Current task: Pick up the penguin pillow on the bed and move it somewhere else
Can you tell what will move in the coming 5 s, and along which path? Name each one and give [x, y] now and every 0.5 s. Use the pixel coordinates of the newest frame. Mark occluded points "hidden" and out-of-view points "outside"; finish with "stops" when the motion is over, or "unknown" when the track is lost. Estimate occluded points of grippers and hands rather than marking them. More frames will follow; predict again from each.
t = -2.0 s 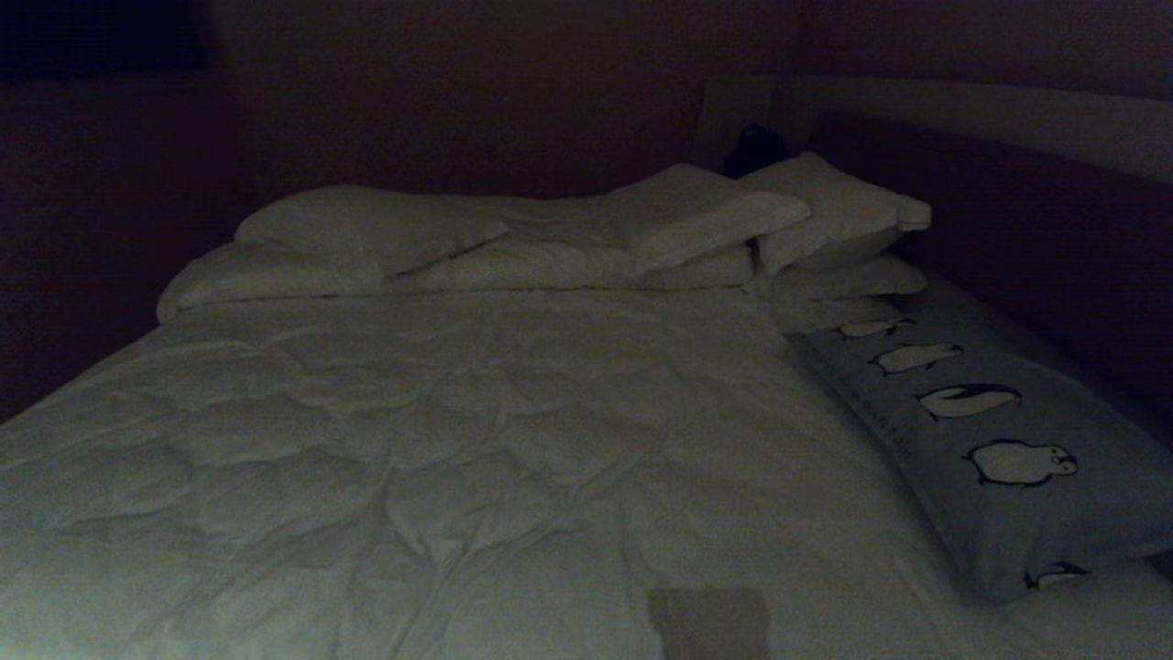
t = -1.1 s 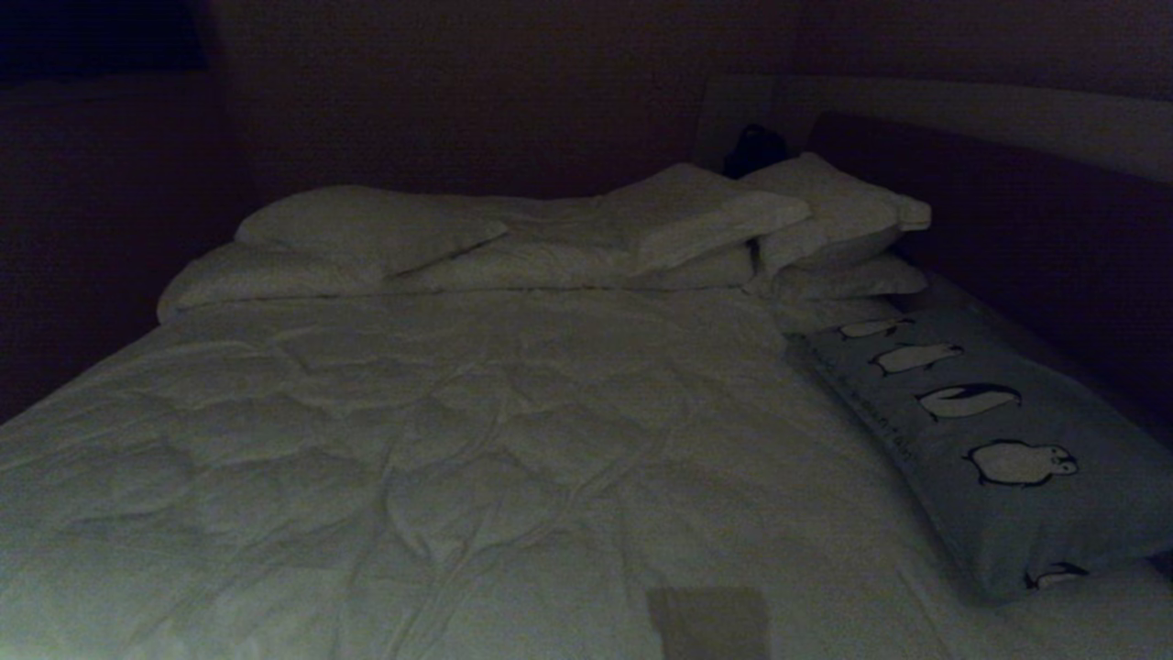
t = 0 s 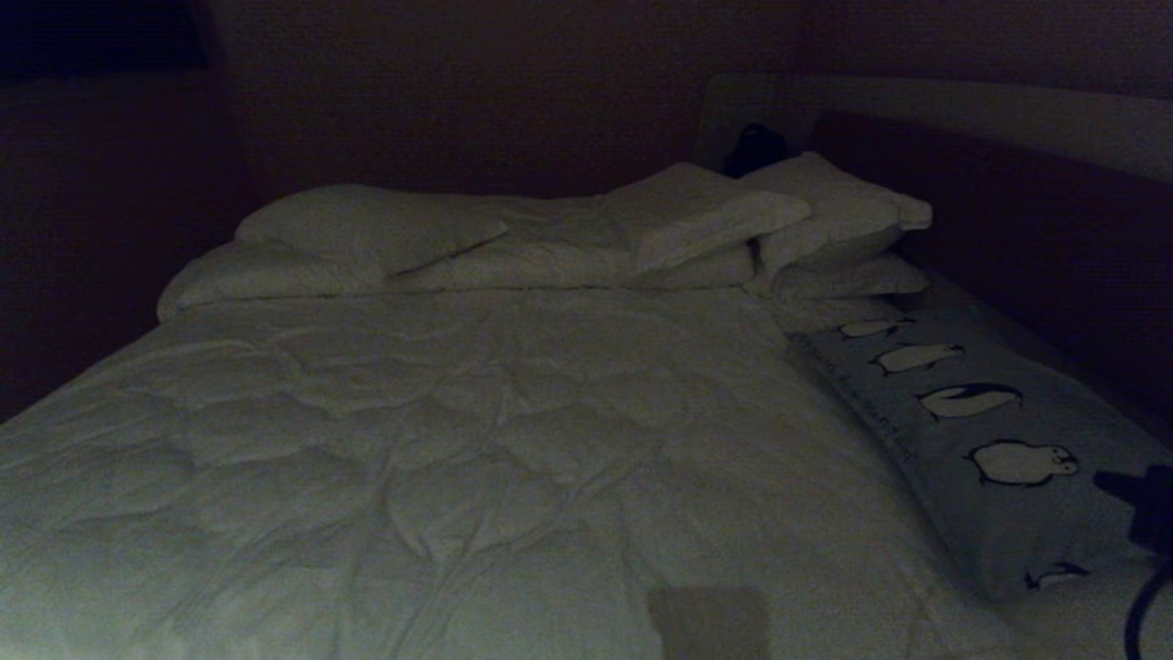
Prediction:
robot's right gripper: [1112, 479] [1054, 367] [1021, 353] [1003, 351] [997, 365] [992, 370] [989, 376] [974, 402] [972, 424] [973, 432] [975, 422]

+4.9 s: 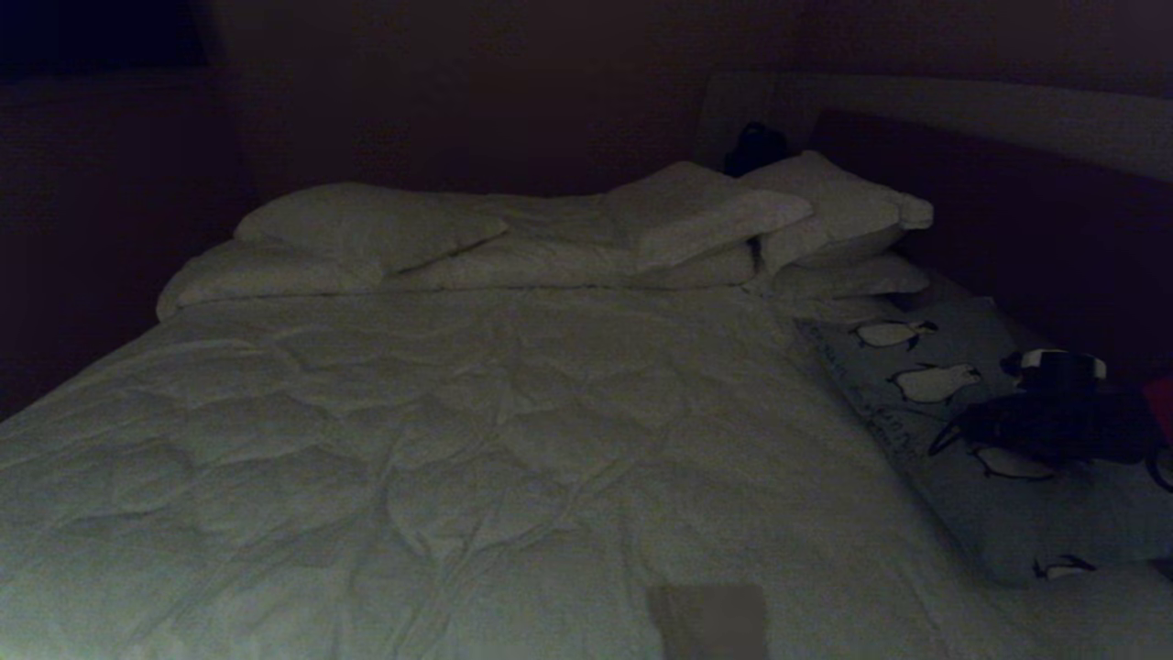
penguin pillow: [1004, 431] [1008, 421] [1014, 385] [1009, 344] [1004, 302] [1003, 289] [1004, 295] [1003, 300] [1002, 305] [997, 309] [991, 312]
robot's right gripper: [974, 428] [985, 389] [992, 329] [1004, 247] [1014, 200] [1011, 220] stops

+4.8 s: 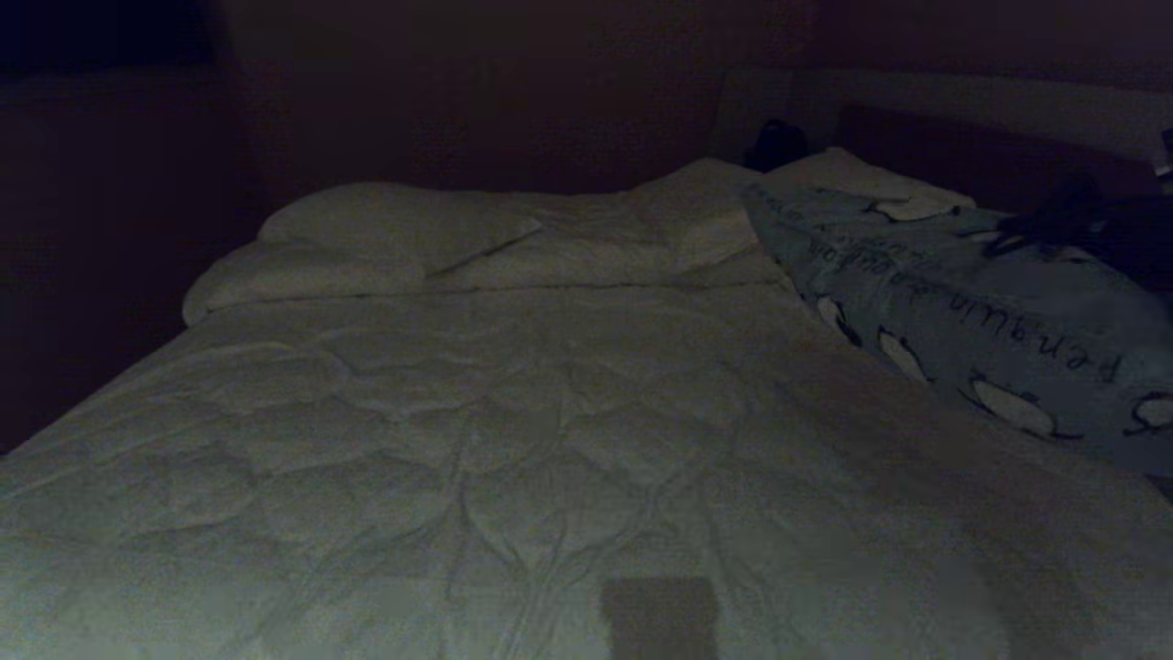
penguin pillow: [992, 312] [990, 312] [983, 318] [974, 322] [967, 325] [963, 327] [959, 329] [957, 331] [944, 333] [929, 336] [898, 350]
robot's right gripper: [1013, 222] [1011, 223] [1007, 226] [991, 232] [982, 233] [977, 235] [974, 237] [969, 238] [962, 235] [942, 243] [926, 247]

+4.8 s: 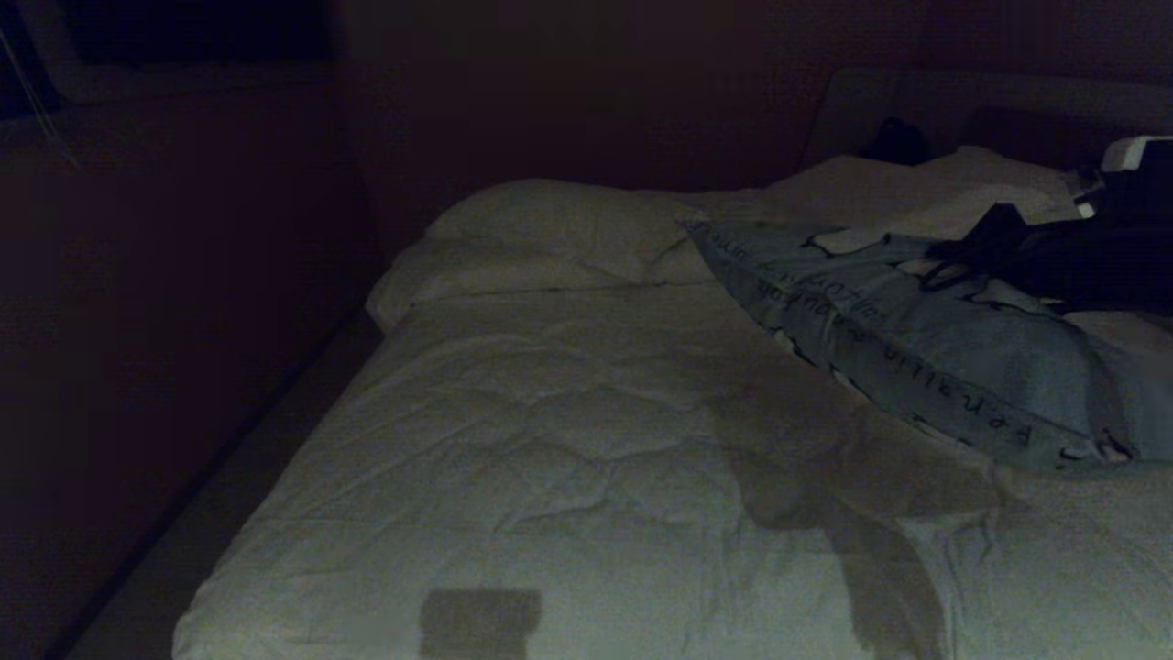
penguin pillow: [931, 339] [849, 366] [768, 392] [722, 424] [682, 457] [672, 456] [678, 445] [685, 445] [674, 477] [687, 495] [687, 497]
robot's right gripper: [940, 244] [869, 259] [745, 302] [690, 338] [668, 379] [665, 372] [683, 340] [683, 352] [663, 392] [670, 371] [762, 265]

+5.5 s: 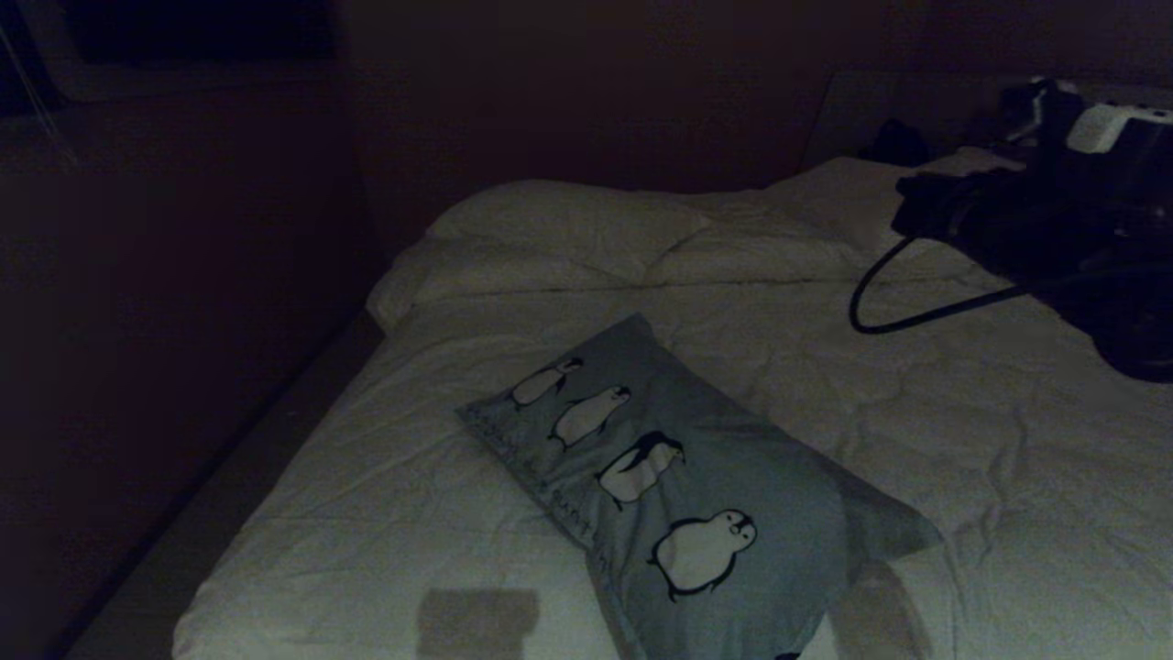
robot's right gripper: [910, 180] [1041, 150] outside outside outside outside outside outside outside outside outside

